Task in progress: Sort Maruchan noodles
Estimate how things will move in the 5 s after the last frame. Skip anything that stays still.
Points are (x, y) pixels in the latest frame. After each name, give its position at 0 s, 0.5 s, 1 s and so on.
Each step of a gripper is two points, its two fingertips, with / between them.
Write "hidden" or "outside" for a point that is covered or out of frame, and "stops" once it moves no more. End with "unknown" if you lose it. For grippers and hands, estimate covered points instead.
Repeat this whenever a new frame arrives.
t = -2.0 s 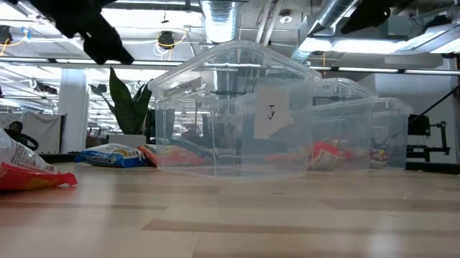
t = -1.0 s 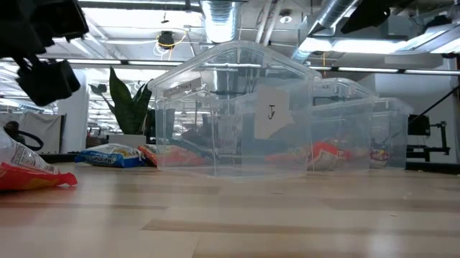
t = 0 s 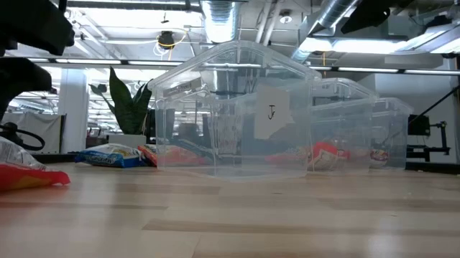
red ramen packet: (20, 168) (32, 91) (93, 25) (179, 19) (235, 41) (272, 58) (287, 64) (291, 100) (295, 143) stops
robot's left gripper: outside outside (104, 1)/(104, 1) outside (232, 36)/(232, 36) (274, 53)/(274, 53) (278, 64)/(280, 61) (277, 66)/(281, 53) (235, 20)/outside (166, 4)/outside (163, 2)/outside
robot's right gripper: (351, 20)/(343, 32) (351, 20)/(343, 32) (350, 19)/(342, 31) (344, 9)/(336, 23) (338, 3)/(331, 16) outside/(328, 12) outside/(327, 9) outside/(325, 6) outside/(327, 10) outside/(327, 10) outside/(325, 8)

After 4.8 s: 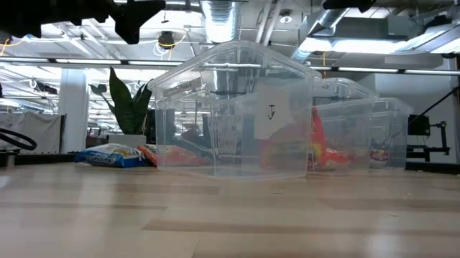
blue ramen packet: hidden hidden hidden hidden hidden hidden hidden hidden (234, 128) (227, 159) (227, 159)
robot's left gripper: (163, 2)/outside (163, 4)/outside (163, 5)/outside (163, 5)/outside (163, 4)/outside (163, 4)/outside outside outside outside (150, 76)/(163, 65) (105, 127)/(127, 125)
robot's right gripper: outside/(325, 8) (390, 19)/(379, 44) outside outside outside outside outside (250, 29)/(250, 29) (242, 51)/(244, 57) (279, 20)/(280, 34) (282, 20)/(283, 35)

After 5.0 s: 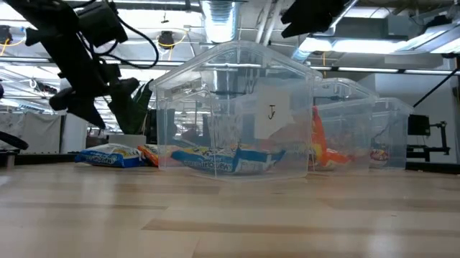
blue ramen packet: (111, 156) (110, 156) (107, 156) (108, 146) (113, 126) (114, 116) (102, 150) (99, 156) (99, 156) (99, 156) (106, 157)
robot's left gripper: (106, 125)/(127, 123) (103, 145)/(125, 145) (99, 148)/(109, 149) (112, 139)/(112, 139) (117, 114)/(117, 114) (132, 75)/(132, 75) (152, 45)/(152, 45) (122, 88)/(124, 88) (98, 119)/(114, 119) (99, 141)/(118, 138) (93, 152)/(107, 153)

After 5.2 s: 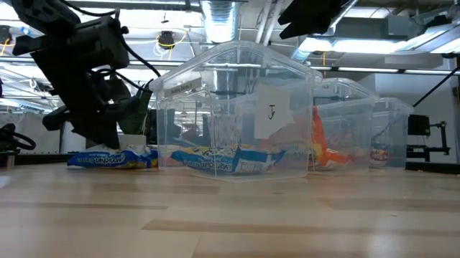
blue ramen packet: (114, 157) (108, 127) (113, 91) (167, 44) (213, 51) (216, 100) (218, 139) stops
robot's left gripper: (97, 157)/(98, 158) (90, 127)/(90, 127) (112, 78)/(112, 77) (174, 18)/(174, 18) (216, 32)/(216, 32) (223, 42)/(227, 35) (189, 2)/outside (174, 17)/outside (174, 17)/outside (128, 18)/outside outside
robot's right gripper: (280, 23)/(282, 37) (280, 23)/(282, 37) (279, 23)/(282, 37) (273, 14)/(277, 29) outside/(286, 4) outside outside/(292, 5) outside/(293, 8) outside/(293, 9) outside/(296, 15) outside/(297, 16)

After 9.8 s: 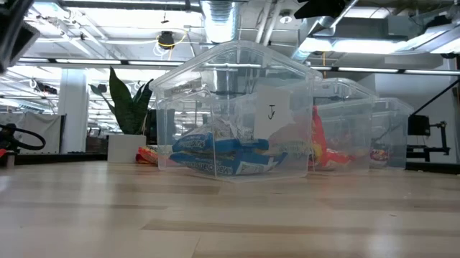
blue ramen packet: (7, 36) (71, 23) (167, 14) (210, 39) (224, 53) (234, 100) stops
robot's left gripper: outside (78, 14)/(74, 12) (173, 6)/(173, 6) (219, 42)/(220, 40) (221, 43)/(225, 28) (208, 47)/(210, 34) (201, 57)/(199, 46) (163, 19)/outside (162, 20)/(155, 0) (163, 10)/outside (163, 15)/outside
robot's right gripper: (299, 0)/(297, 17) outside/(297, 17) outside/(297, 17) outside/(297, 16) outside/(296, 16) outside/(296, 16) (301, 5)/(300, 22) (320, 47)/(322, 58) outside outside outside

